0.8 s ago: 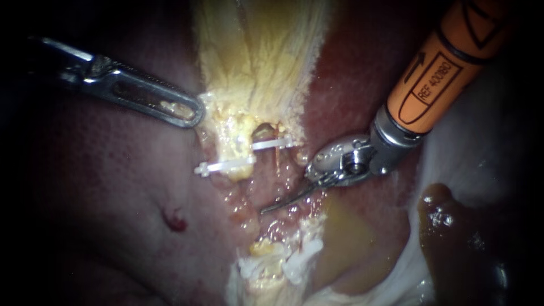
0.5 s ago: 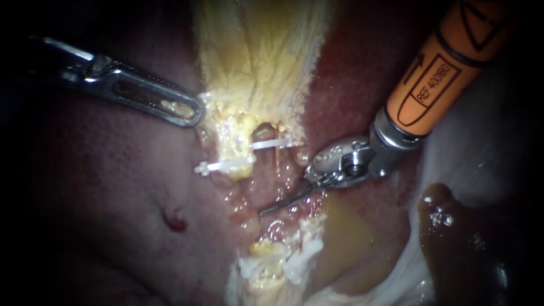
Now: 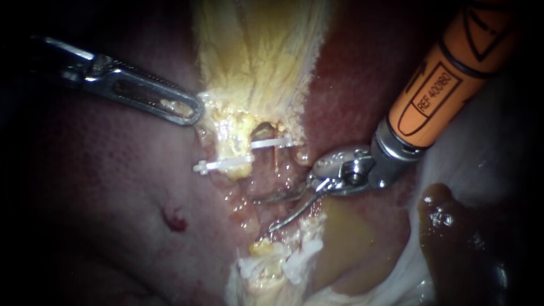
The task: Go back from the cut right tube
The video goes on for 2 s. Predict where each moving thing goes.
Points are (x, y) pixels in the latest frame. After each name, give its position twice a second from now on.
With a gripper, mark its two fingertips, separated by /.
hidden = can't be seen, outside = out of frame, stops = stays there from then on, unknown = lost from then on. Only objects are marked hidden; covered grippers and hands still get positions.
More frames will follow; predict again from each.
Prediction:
yellow gallbladder with clipped tubes: (258, 75) (258, 75) (258, 75) (263, 77) (273, 79)
left forceps gripper: (202, 107)/(199, 115) (202, 107)/(198, 115) (202, 107)/(199, 115) (222, 114)/(218, 122) (248, 122)/(244, 130)
right scissors gripper: (253, 201)/(258, 239) (295, 181)/(299, 223) (331, 162)/(334, 207) (343, 155)/(346, 201) (344, 155)/(347, 202)

